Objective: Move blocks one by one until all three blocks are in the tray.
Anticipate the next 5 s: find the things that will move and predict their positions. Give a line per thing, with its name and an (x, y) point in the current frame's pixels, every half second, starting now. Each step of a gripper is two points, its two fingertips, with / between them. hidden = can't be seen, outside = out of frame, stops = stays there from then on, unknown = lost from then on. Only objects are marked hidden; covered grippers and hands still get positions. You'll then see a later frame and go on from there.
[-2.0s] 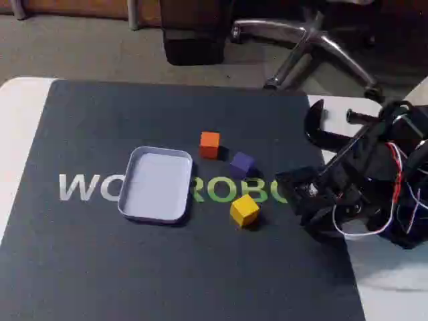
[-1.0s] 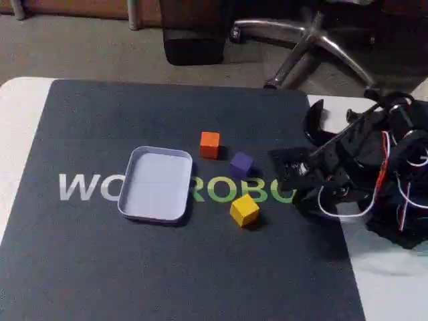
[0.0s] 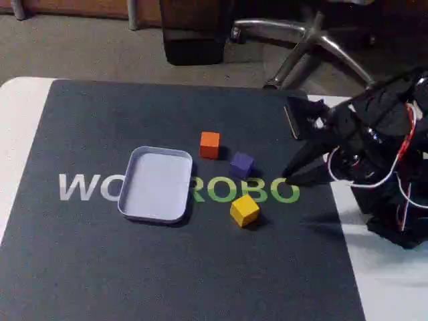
yellow cube: (245, 211) (245, 211) (245, 211) (245, 211) (245, 211) (245, 211) (245, 211) (244, 210) (239, 209) (214, 207) (175, 193)
gripper: (283, 180)/(285, 185) (280, 168)/(284, 176) (254, 175)/(260, 190) (234, 173)/(246, 193) (236, 178)/(253, 197) (247, 194)/(270, 214) (242, 199)/(263, 220) (232, 202)/(252, 223) (229, 203)/(241, 217) (204, 203)/(210, 219) (159, 185)/(154, 200)

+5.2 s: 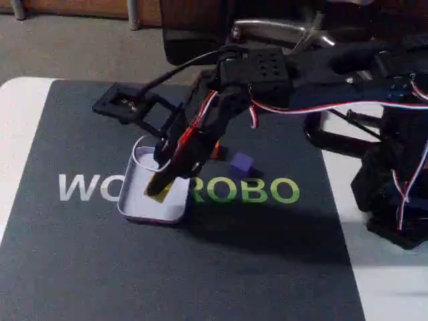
yellow cube: (159, 188) (157, 190) (158, 198) stops
purple cube: (241, 165) (241, 165) (241, 165) (241, 165) (241, 165) (241, 165) (241, 165) (242, 163) (244, 155) (242, 147) (242, 143)
gripper: (157, 179)/(150, 192) (156, 174)/(148, 187) (180, 166)/(179, 196) (213, 123)/(227, 149) (215, 125)/(238, 145) (237, 132)/(261, 149) (225, 163)/(248, 183) (221, 149)/(242, 171) (218, 146)/(237, 165) (218, 139)/(234, 157) (219, 136)/(231, 150)

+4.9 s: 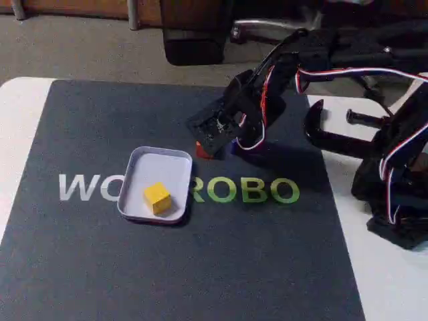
yellow cube: (158, 198) (158, 198) (158, 198) (158, 198) (158, 198) (156, 198) (145, 199) stops
purple cube: (242, 143) (238, 143) (219, 151) (195, 168) (177, 171) (171, 167) (160, 163) stops
gripper: (220, 135)/(233, 150) (218, 135)/(228, 148) (207, 146)/(215, 162) (182, 160)/(184, 175) (167, 156)/(165, 174) (163, 155)/(162, 172) (164, 155)/(161, 178) (199, 129)/(204, 150) (199, 126)/(203, 146) (198, 123)/(204, 149) (196, 123)/(201, 148)

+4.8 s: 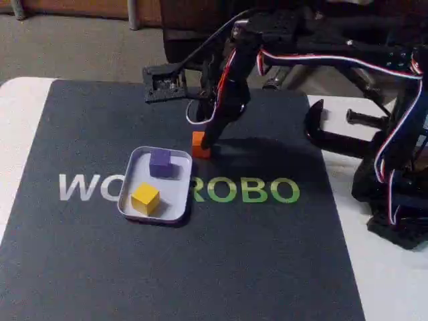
orange cube: (201, 144) (198, 141) (195, 137) (185, 140) (173, 147) (177, 156) (174, 172) stops
gripper: (197, 123)/(202, 149) (197, 123)/(202, 146) (193, 128)/(196, 143) (184, 136)/(185, 152) (171, 143)/(171, 160) (174, 151)/(175, 166) (171, 152)/(174, 177) (187, 159)/(194, 186) (240, 200)/(254, 228) (300, 233)/(300, 233) (309, 235)/(309, 235)

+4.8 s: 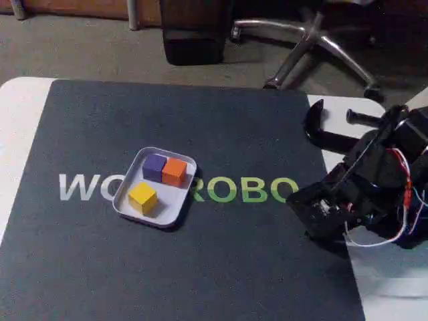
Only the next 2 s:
gripper: (311, 237)/(311, 237) (305, 228)/(305, 228) stops

